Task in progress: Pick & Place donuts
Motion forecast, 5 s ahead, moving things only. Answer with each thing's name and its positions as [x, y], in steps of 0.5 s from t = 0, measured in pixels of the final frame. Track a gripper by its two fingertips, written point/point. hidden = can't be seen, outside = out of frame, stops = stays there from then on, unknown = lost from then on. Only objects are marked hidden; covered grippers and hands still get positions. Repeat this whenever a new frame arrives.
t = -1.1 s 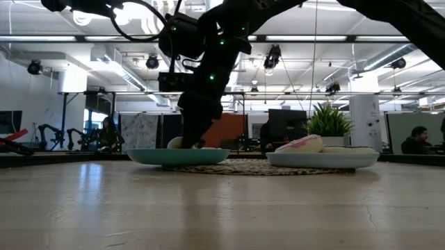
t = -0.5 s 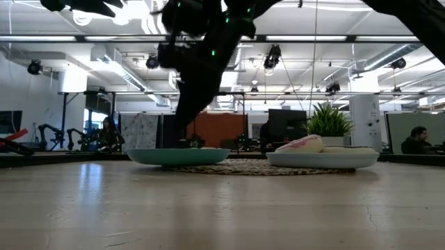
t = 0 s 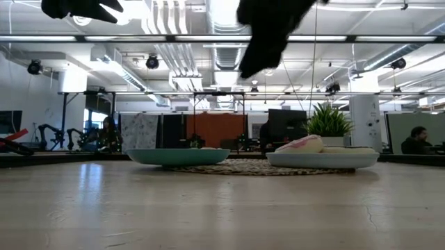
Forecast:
robot's left gripper: [116, 16]/[122, 8] [118, 32]/[124, 22] [140, 25]/[140, 9] [117, 42]/[112, 26] [108, 75]/[108, 63] [107, 75]/[106, 63] [107, 73]/[106, 61] [110, 61]/[105, 51] [114, 72]/[108, 65] stops
robot's right gripper: [236, 75]/[238, 81] [309, 37]/[316, 46] [320, 15]/[319, 30] [349, 28]/[344, 43] [362, 67]/[361, 77] [364, 63]/[364, 73] stops

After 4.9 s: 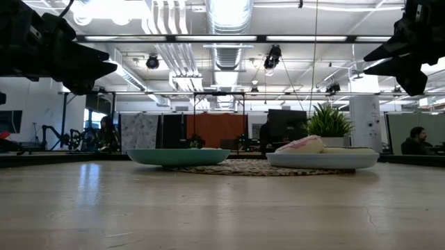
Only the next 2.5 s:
robot's right gripper: [364, 64]/[364, 73] [359, 57]/[356, 64] [350, 63]/[345, 67] [356, 61]/[348, 65] stops

